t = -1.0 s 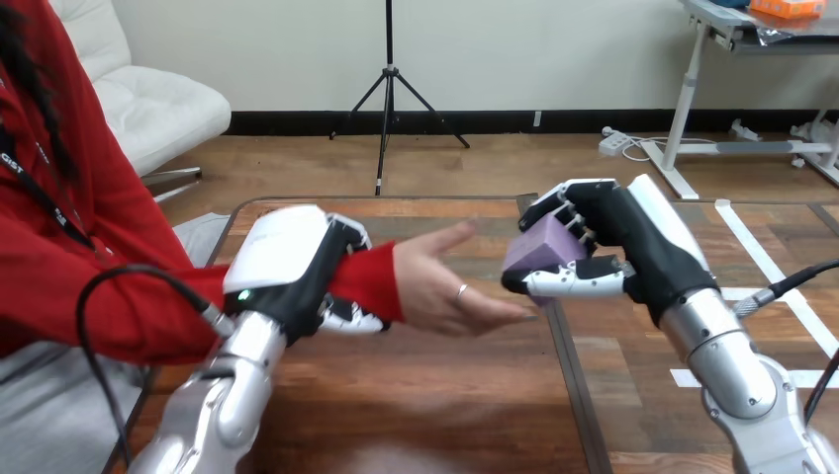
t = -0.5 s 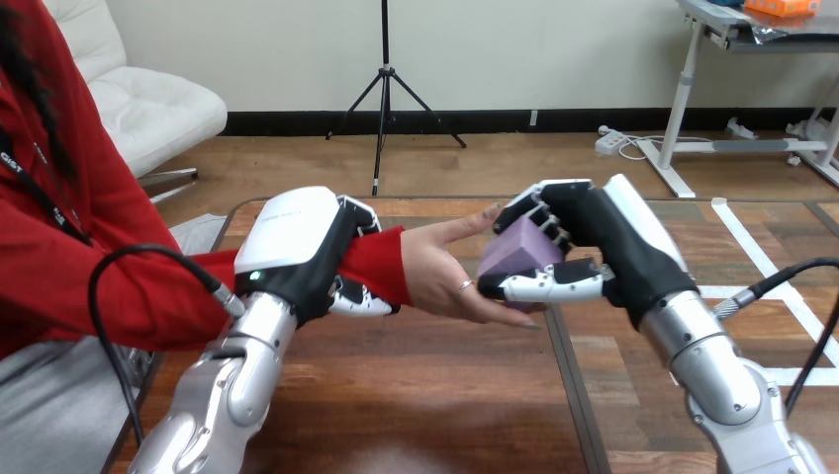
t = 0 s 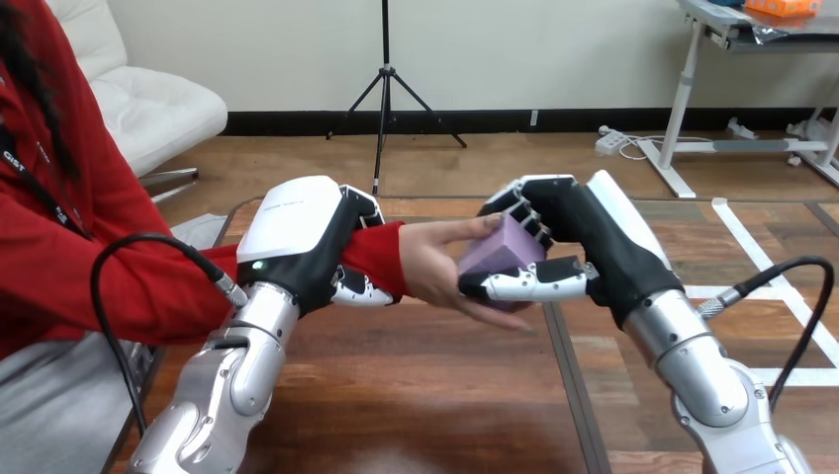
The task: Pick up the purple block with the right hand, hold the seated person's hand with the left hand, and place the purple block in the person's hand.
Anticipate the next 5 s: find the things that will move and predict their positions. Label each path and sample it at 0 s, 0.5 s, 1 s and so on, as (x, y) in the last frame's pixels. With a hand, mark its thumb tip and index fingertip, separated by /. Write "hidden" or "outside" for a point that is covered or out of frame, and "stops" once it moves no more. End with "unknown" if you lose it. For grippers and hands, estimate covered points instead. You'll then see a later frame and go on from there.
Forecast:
purple block: (501, 254) (493, 244) (484, 236) (482, 234) (482, 235) (484, 235) (494, 231) (505, 231) (514, 233) (513, 247) (489, 279)
left robot hand: (396, 299)/(381, 233) (399, 288)/(384, 225) (400, 282)/(387, 216) (401, 276)/(389, 211) (401, 275)/(390, 210) (402, 279)/(394, 207) (412, 288)/(401, 205) (429, 302)/(411, 208) (445, 302)/(423, 209) (456, 297)/(432, 216) (451, 304)/(425, 228)
right robot hand: (459, 283)/(477, 220) (447, 274)/(465, 208) (439, 268)/(458, 199) (437, 267)/(456, 198) (437, 269)/(456, 198) (435, 272)/(451, 197) (436, 264)/(444, 190) (443, 243)/(443, 180) (472, 223)/(455, 181) (501, 217)/(470, 186) (519, 224)/(483, 192)
person's hand: (502, 220)/(535, 300) (494, 210)/(532, 284) (485, 202)/(523, 276) (485, 202)/(522, 275) (486, 202)/(521, 276) (488, 201)/(523, 275) (496, 192)/(531, 269) (506, 189)/(540, 265) (511, 190)/(548, 266) (509, 206)/(551, 278) (482, 239)/(529, 306)

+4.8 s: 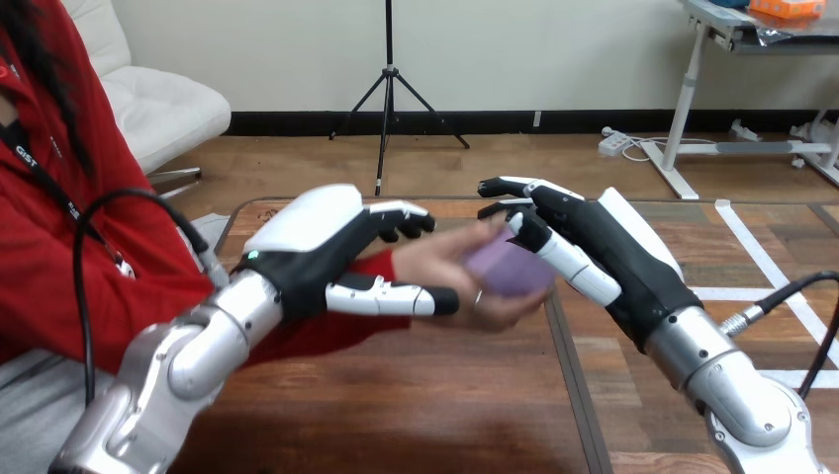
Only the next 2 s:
purple block: (510, 263) (458, 303) (406, 343) (382, 356) (379, 356)
left robot hand: (458, 301)/(433, 225) (442, 308)/(412, 232) (426, 315)/(392, 239) (399, 327)/(372, 260) (368, 352)/(359, 290)
right robot hand: (510, 220)/(478, 189) (532, 230)/(491, 197) (554, 240)/(504, 205) (577, 262)/(530, 211) (606, 280)/(555, 232)
person's hand: (506, 221)/(549, 289) (446, 265)/(497, 330) (387, 310)/(445, 371) (366, 323)/(419, 382) (368, 322)/(415, 378)

